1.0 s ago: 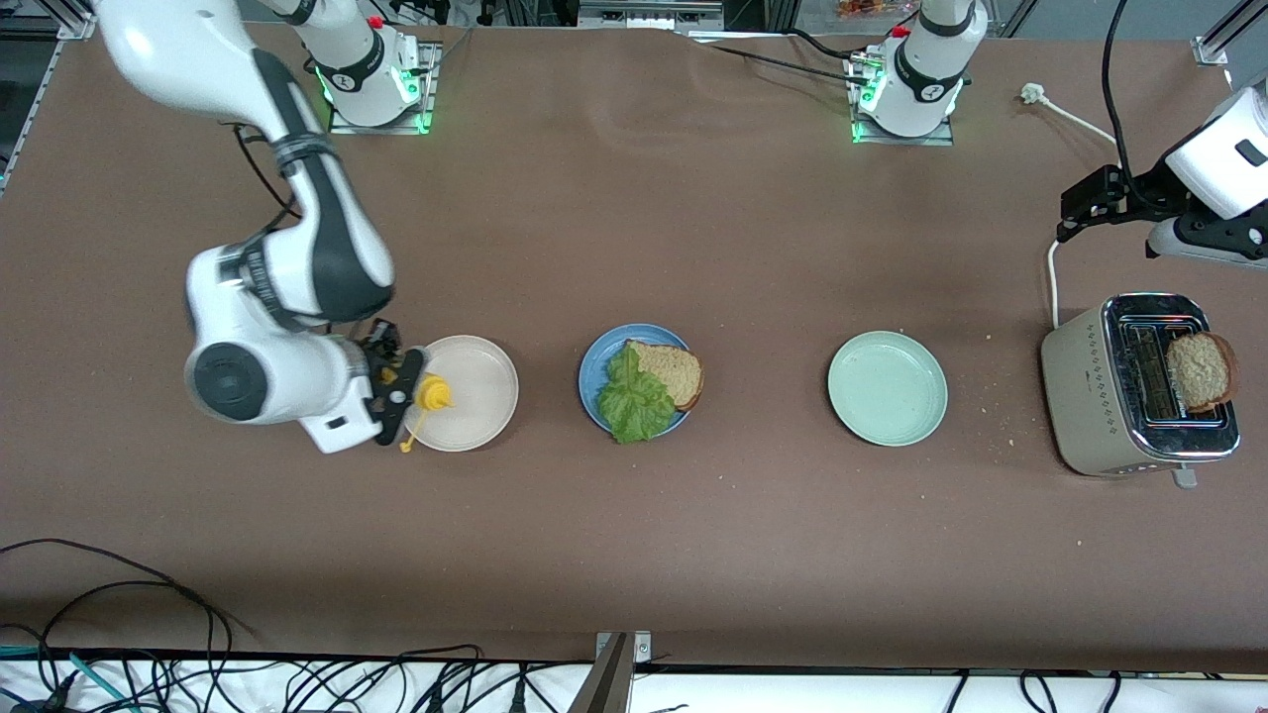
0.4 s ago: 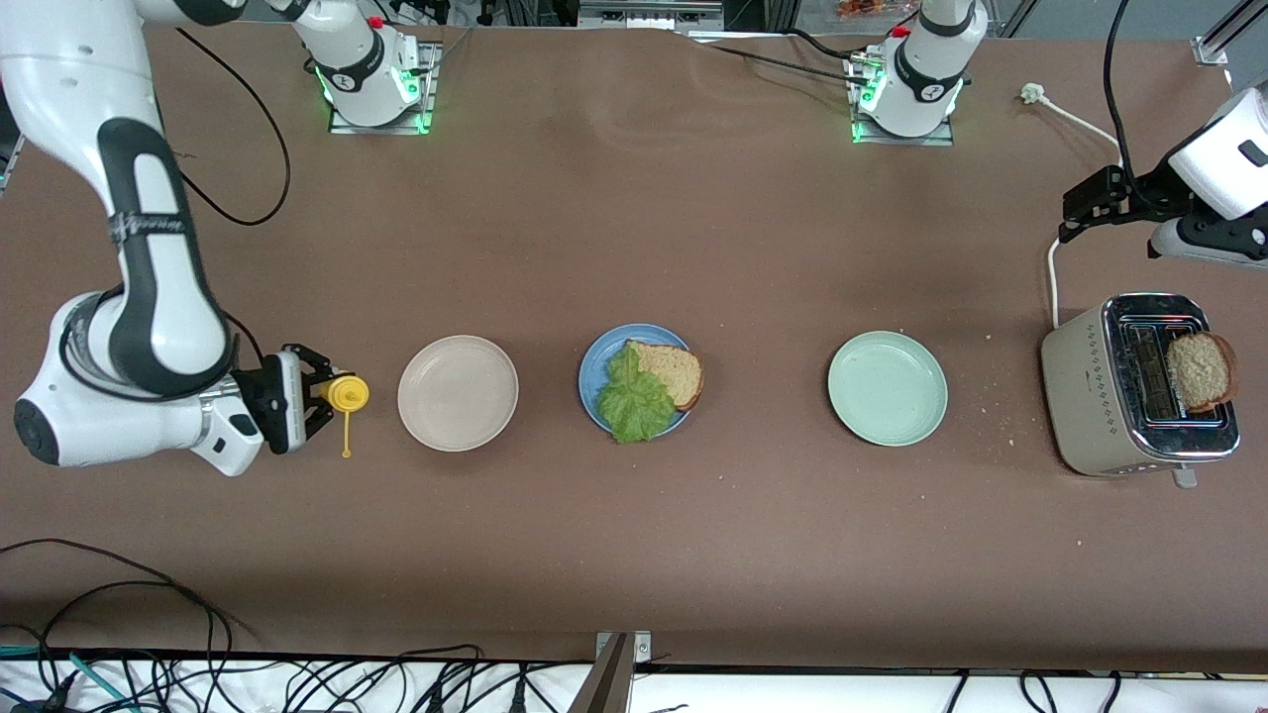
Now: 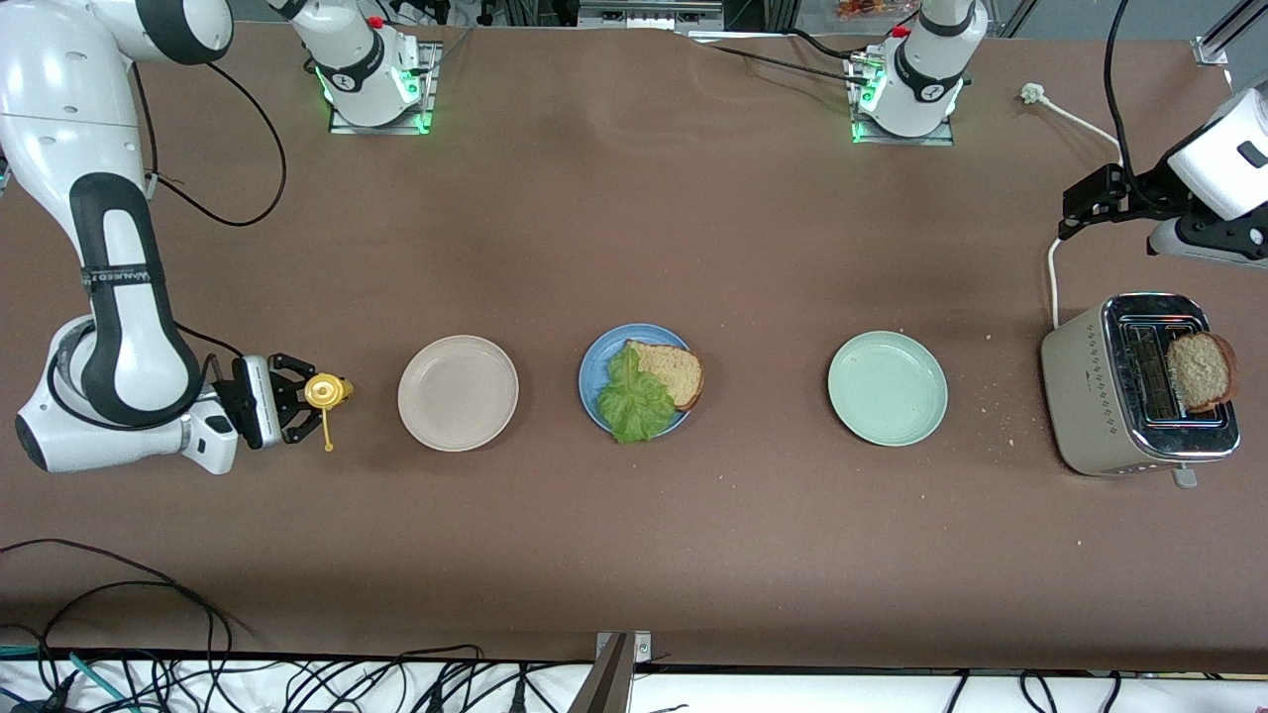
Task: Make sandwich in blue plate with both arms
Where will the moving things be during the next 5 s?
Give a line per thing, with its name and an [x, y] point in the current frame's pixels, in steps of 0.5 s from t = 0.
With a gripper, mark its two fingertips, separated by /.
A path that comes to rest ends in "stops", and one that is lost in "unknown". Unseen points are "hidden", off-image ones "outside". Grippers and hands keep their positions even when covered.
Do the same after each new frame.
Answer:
slice of bread: [1199, 370] [1199, 370] [1199, 370] [1200, 370] [1202, 371] [1213, 372] [1218, 370] [1106, 333] [883, 316] [714, 364] [647, 354]
robot's left gripper: [1065, 232]/[1145, 246] [1184, 265]/[1256, 259] [1211, 312]/outside [1227, 335]/outside [1197, 348]/[1230, 348] [1216, 352]/[1225, 352] [1222, 345]/[1229, 345] [1143, 300]/[1151, 303] [908, 286]/[914, 289] [735, 342]/[739, 343] [663, 331]/[667, 332]
robot's right gripper: [343, 395]/[341, 381] [363, 391]/[359, 378] [363, 395]/[358, 378] [349, 424]/[338, 375] [321, 432]/[309, 382] [262, 444]/[256, 389] [195, 425]/[212, 366] [198, 382]/[239, 337] [202, 355]/[257, 324] [137, 355]/[208, 328] [139, 326]/[215, 313]

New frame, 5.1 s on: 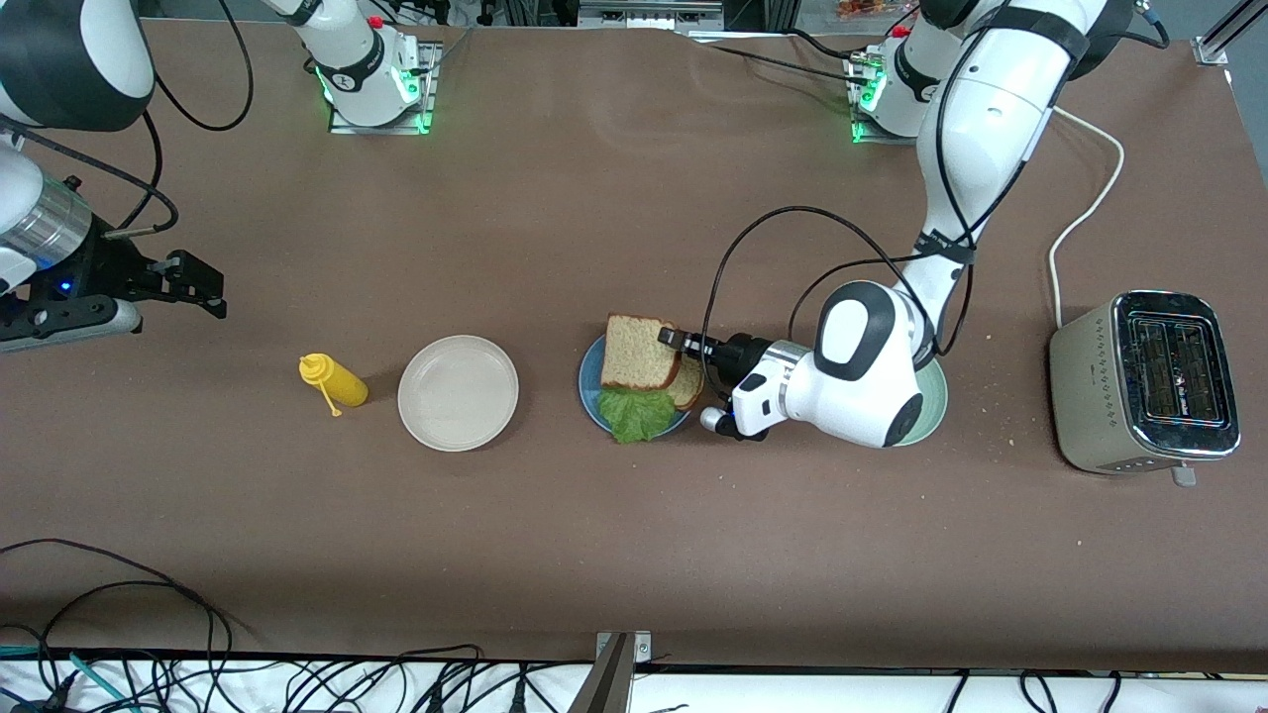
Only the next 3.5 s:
robot's left gripper: [661, 331]/[665, 333] [661, 342]/[674, 347] [707, 361]/[746, 383] [810, 348]/[861, 380] [909, 316]/[978, 344] [995, 228]/[1074, 246] [1003, 221]/[1081, 235] [1011, 222]/[1089, 234]
robot's right gripper: [140, 326]/[217, 313] [109, 314]/[189, 304] [91, 307]/[169, 304] [94, 307]/[171, 304] [93, 307]/[170, 304] [98, 306]/[177, 302] stops

